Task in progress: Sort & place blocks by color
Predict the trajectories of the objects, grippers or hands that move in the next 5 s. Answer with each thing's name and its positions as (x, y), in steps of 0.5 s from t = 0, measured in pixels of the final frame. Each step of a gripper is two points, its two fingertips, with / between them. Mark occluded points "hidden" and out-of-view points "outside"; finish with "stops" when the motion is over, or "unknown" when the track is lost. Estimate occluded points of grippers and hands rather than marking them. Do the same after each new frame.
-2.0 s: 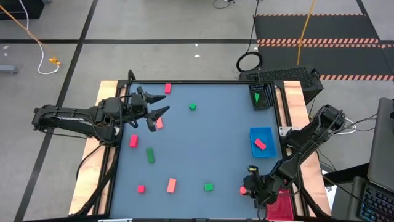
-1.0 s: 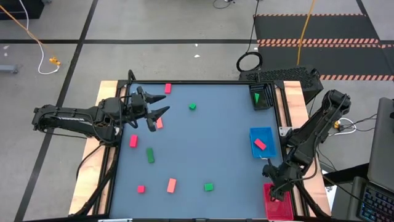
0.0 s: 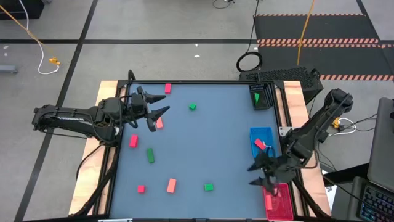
green cube: (209, 187) (209, 187) (209, 187) (209, 187) (209, 187) (209, 187) (209, 187) (209, 187) (209, 187) (208, 184) (211, 148)
robot's left gripper: (166, 96)/(170, 106) (166, 96)/(170, 106) (169, 96)/(173, 106) (174, 94)/(178, 103) (179, 99)/(183, 109) (180, 105)/(184, 115) (184, 115)/(187, 124) (189, 127)/(191, 136) stops
robot's right gripper: (250, 183)/(248, 171) (225, 183)/(222, 170) (218, 182)/(216, 169) (215, 176)/(213, 163) (214, 176)/(212, 163) (217, 187)/(214, 173) (213, 196)/(208, 183) (209, 191)/(208, 177) (208, 192)/(206, 181) (207, 188)/(206, 183) (207, 152)/(208, 147)

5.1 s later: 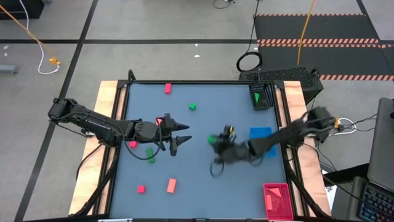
green cube: (212, 139) (231, 117) (251, 95) (257, 96) (260, 104) stops
robot's left gripper: (189, 128)/(192, 137) (189, 128)/(192, 138) (189, 128)/(191, 138) (189, 128)/(191, 138) (188, 126)/(191, 135) (188, 126)/(191, 135) (187, 123)/(191, 131) (172, 113)/(179, 119) (155, 112)/(163, 116) (156, 116)/(163, 120) (157, 118)/(164, 122)
robot's right gripper: (209, 140)/(211, 135) (243, 98)/(246, 94) (257, 94)/(261, 91) (258, 100)/(264, 95) (236, 97)/(242, 92) (224, 119)/(227, 112) (222, 122)/(224, 114) (222, 128)/(223, 119) (222, 128)/(223, 119) (222, 128)/(223, 119) (224, 141)/(222, 131)

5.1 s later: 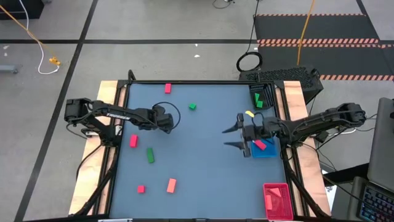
salmon pink rectangular block: hidden hidden hidden hidden hidden hidden (199, 147) (198, 151) (197, 155) (197, 155) (202, 159)
robot's left gripper: (156, 118)/(164, 122) (154, 119)/(162, 122) (155, 122)/(163, 126) (158, 122)/(163, 125) (164, 123)/(168, 126) (195, 135)/(197, 139) (200, 145)/(200, 149) (197, 152)/(197, 157) (198, 154)/(198, 158) (197, 154)/(197, 159) (199, 149)/(198, 159)
robot's right gripper: (224, 142)/(222, 132) (224, 141)/(223, 131) (223, 139)/(223, 129) (223, 139)/(223, 129) (223, 139)/(223, 129) (224, 146)/(223, 136) (215, 161)/(213, 152) (205, 162)/(203, 153) (202, 160)/(200, 152) (200, 156)/(199, 153) (201, 158)/(200, 156)

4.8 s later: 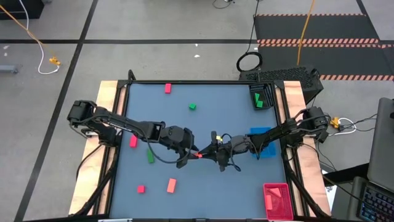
salmon pink rectangular block: (198, 155) (211, 168) (243, 193) (276, 199) (280, 200) stops
robot's left gripper: (198, 151)/(198, 158) (200, 147)/(200, 157) (200, 146)/(200, 155) (200, 146)/(200, 155) (200, 146)/(200, 155) (200, 146)/(200, 155) (200, 138)/(202, 148) (205, 137)/(206, 147) (206, 131)/(208, 141) (205, 129)/(208, 139) (203, 127)/(206, 137)
robot's right gripper: (199, 155)/(199, 153) (210, 164)/(209, 162) (243, 189)/(242, 187) (280, 197)/(280, 195) (279, 195)/(280, 191) (272, 193)/(273, 187) (247, 179)/(246, 172) (229, 150)/(230, 143) (225, 134)/(226, 127) (224, 137)/(225, 130) (224, 138)/(225, 131)

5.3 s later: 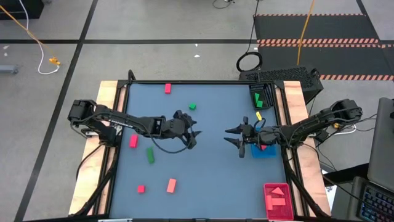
salmon pink rectangular block: (172, 185) (172, 185) (172, 185) (172, 185) (172, 185) hidden hidden hidden hidden hidden (203, 159)
robot's left gripper: (196, 122)/(201, 131) (182, 127)/(187, 135) (187, 158)/(186, 168) (184, 169)/(187, 178) (173, 178)/(178, 184) (174, 177)/(180, 185) (172, 182)/(180, 191) (167, 181)/(175, 188) (168, 182)/(176, 188) (172, 184)/(176, 187) (192, 167)/(195, 171)
robot's right gripper: (224, 138)/(225, 132) (224, 138)/(225, 132) (224, 137)/(225, 131) (223, 136)/(224, 129) (223, 137)/(224, 131) (223, 138)/(223, 132) (223, 138)/(223, 132) (223, 139)/(223, 132) (223, 139)/(223, 132) (223, 139)/(223, 132) (225, 148)/(224, 141)

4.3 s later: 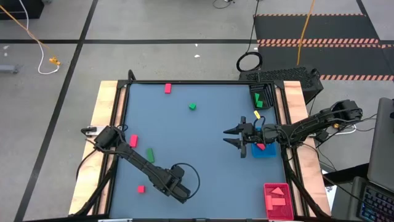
salmon pink rectangular block: hidden hidden (205, 158) (211, 154) (218, 149) (220, 150) (220, 150) (219, 151) (218, 153) (223, 162) (239, 180)
robot's left gripper: (171, 183)/(176, 188) (183, 175)/(186, 180) (209, 154)/(210, 160) (217, 145)/(218, 152) (221, 144)/(222, 151) (222, 146)/(223, 153) (222, 146)/(223, 153) (220, 147)/(221, 154) (218, 146)/(220, 154) (214, 150)/(215, 161) (204, 157)/(204, 169)
robot's right gripper: (223, 139)/(223, 132) (223, 140)/(224, 133) (229, 157)/(227, 150) (230, 154)/(228, 147) (229, 154)/(227, 146) (227, 155)/(225, 139) (219, 159)/(217, 143) (217, 158)/(215, 147) (216, 156)/(215, 150) (217, 161)/(215, 155) (240, 190)/(237, 186)

